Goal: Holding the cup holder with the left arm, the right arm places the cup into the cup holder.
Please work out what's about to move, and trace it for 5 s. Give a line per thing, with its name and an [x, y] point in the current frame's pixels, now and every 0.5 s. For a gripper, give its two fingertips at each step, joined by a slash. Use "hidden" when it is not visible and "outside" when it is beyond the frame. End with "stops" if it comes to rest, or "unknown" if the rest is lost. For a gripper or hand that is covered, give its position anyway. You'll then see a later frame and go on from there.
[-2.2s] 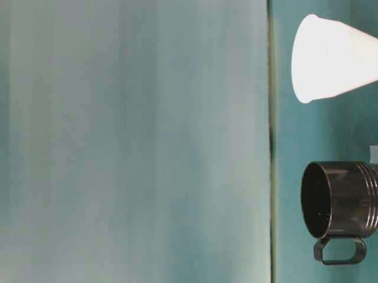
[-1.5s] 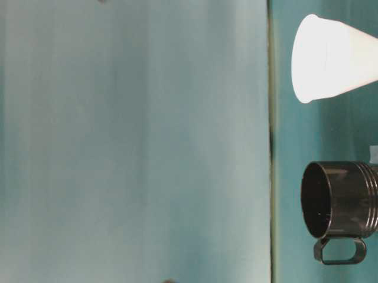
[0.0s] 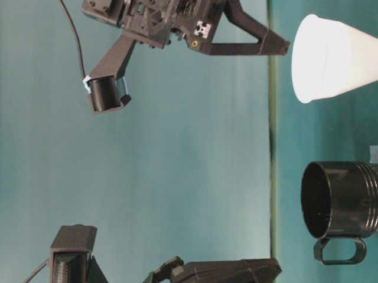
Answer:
white paper cup: [335, 59] [335, 59] [335, 59] [335, 58] [336, 59] [336, 56] [335, 55] [333, 57] [315, 58] [263, 75] [194, 110]
black cup holder with handle: [343, 205] [343, 205] [343, 205] [343, 205] [343, 205] [343, 205] [343, 205] [341, 201] [334, 190] [317, 172] [289, 147]
robot's left gripper: [271, 263]/[272, 264] [261, 252]/[274, 265] [289, 239]/[325, 266] [331, 233]/[375, 257] [338, 231]/outside [343, 233]/outside [358, 242]/[370, 247] [350, 236]/[361, 242] [340, 232]/[350, 237] [316, 216]/[325, 220] [291, 190]/[300, 192]
robot's right gripper: [280, 54]/[279, 54] [284, 62]/[267, 56] [288, 53]/[267, 49] [320, 50]/[294, 46] [332, 58]/[304, 53] [337, 61]/[309, 56] [328, 64]/[326, 63] [328, 63]/[327, 62] [308, 62]/[307, 61] [263, 68]/[263, 68] [194, 109]/[194, 108]

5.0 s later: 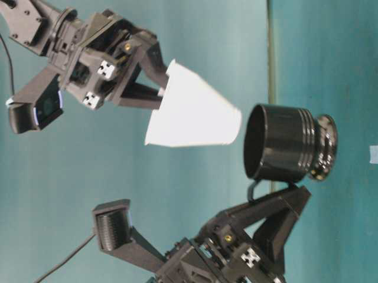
white paper cup: [193, 110] [200, 121] [207, 127] [211, 123] [214, 118] [226, 120] [243, 130] [251, 133] [289, 115] [305, 120] [312, 141]
black cup holder with handle: [288, 147] [281, 137] [277, 131] [273, 130] [265, 127] [267, 130] [273, 140] [282, 141] [322, 127] [338, 131] [347, 145]
robot's left gripper: [291, 190]/[299, 192] [274, 175]/[282, 176] [274, 174]/[282, 175] [276, 176]/[283, 177] [262, 171]/[269, 172] [261, 172]/[268, 173] [270, 187]/[277, 189] [288, 194]/[295, 196] [313, 176]/[322, 177] [331, 177]/[340, 177] [359, 192]/[369, 193]
robot's right gripper: [194, 109]/[194, 108] [190, 130]/[190, 129] [205, 127]/[206, 126] [210, 121]/[210, 120] [211, 118]/[211, 117] [212, 121]/[213, 113] [207, 127]/[211, 105] [174, 116]/[184, 94] [192, 101]/[200, 80] [205, 101]/[211, 79] [214, 100]/[220, 78]

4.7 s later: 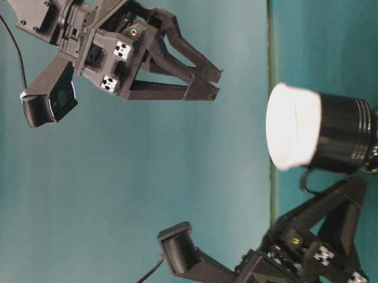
white paper cup: [310, 130] [313, 147] stops
black cup holder with handle: [344, 139] [348, 149] stops
robot's left gripper: [346, 185]/[355, 185] [361, 193]/[371, 194] [349, 192]/outside [347, 200]/outside [294, 233]/[320, 245] [267, 269]/outside [259, 272]/outside [259, 272]/outside [267, 268]/outside [271, 263]/outside [271, 263]/outside
robot's right gripper: [209, 101]/[215, 79] [215, 100]/[221, 78] [220, 97]/[225, 76] [222, 95]/[227, 74] [211, 87]/[217, 68] [193, 63]/[203, 53] [175, 15]/[191, 18] outside/[168, 4] outside outside outside

